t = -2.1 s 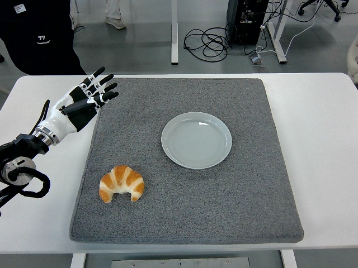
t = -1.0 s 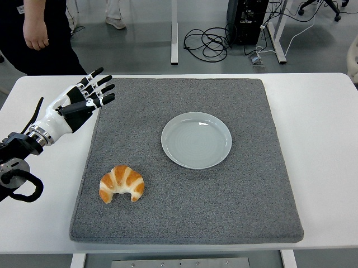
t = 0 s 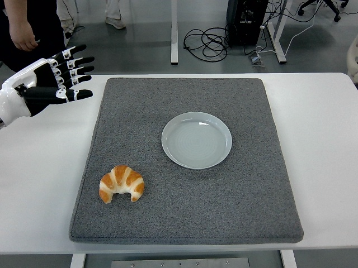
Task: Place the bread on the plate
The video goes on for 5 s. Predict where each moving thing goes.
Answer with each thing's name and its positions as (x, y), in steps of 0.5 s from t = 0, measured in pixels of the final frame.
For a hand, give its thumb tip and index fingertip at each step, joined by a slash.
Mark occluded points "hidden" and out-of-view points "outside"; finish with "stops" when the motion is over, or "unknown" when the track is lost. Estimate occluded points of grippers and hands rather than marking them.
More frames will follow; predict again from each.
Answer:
croissant bread: (121, 183) (121, 183) (121, 183) (121, 183) (121, 183) (121, 183) (121, 183) (119, 180) (115, 171) (103, 164) (80, 124)
white and black robot hand: (92, 93)/(86, 46) (99, 125)/(109, 60) (102, 177)/(132, 120) (107, 185)/(141, 137) (120, 195)/(151, 148) (123, 198)/(151, 154) (125, 199)/(147, 163) (126, 191)/(141, 169) (120, 182)/(136, 163) (108, 175)/(124, 156) (87, 136)/(103, 117)
human hand: (34, 39)/(37, 46) outside (58, 18)/(55, 27) (67, 26)/(63, 33) (38, 31)/(38, 38) (53, 28)/(51, 35) (61, 20)/(59, 28) (62, 18)/(59, 25) (58, 21)/(56, 29) (61, 23)/(58, 31) (62, 20)/(60, 28)

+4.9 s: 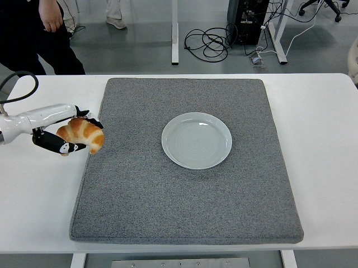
croissant bread: (80, 135) (82, 88) (129, 85) (182, 99) (193, 117) (196, 132) (193, 134) (197, 134) (197, 136) stops
white and black robot hand: (86, 146)/(103, 127) (89, 100)/(106, 80) (134, 96)/(148, 77) (186, 110)/(200, 92) (197, 127)/(211, 111) (201, 141)/(214, 126) (198, 143)/(210, 127) (201, 143)/(213, 125) (202, 144)/(216, 116) (198, 122)/(205, 83) (177, 86)/(171, 43)
human hand: (62, 21)/(59, 28) (63, 18)/(60, 26) (62, 19)/(60, 27) (63, 20)/(60, 27) (60, 21)/(58, 28) (61, 21)/(58, 28) (53, 24)/(51, 31) (47, 26)/(45, 33) (37, 27)/(35, 34) (35, 29)/(33, 35) (36, 30)/(34, 37)

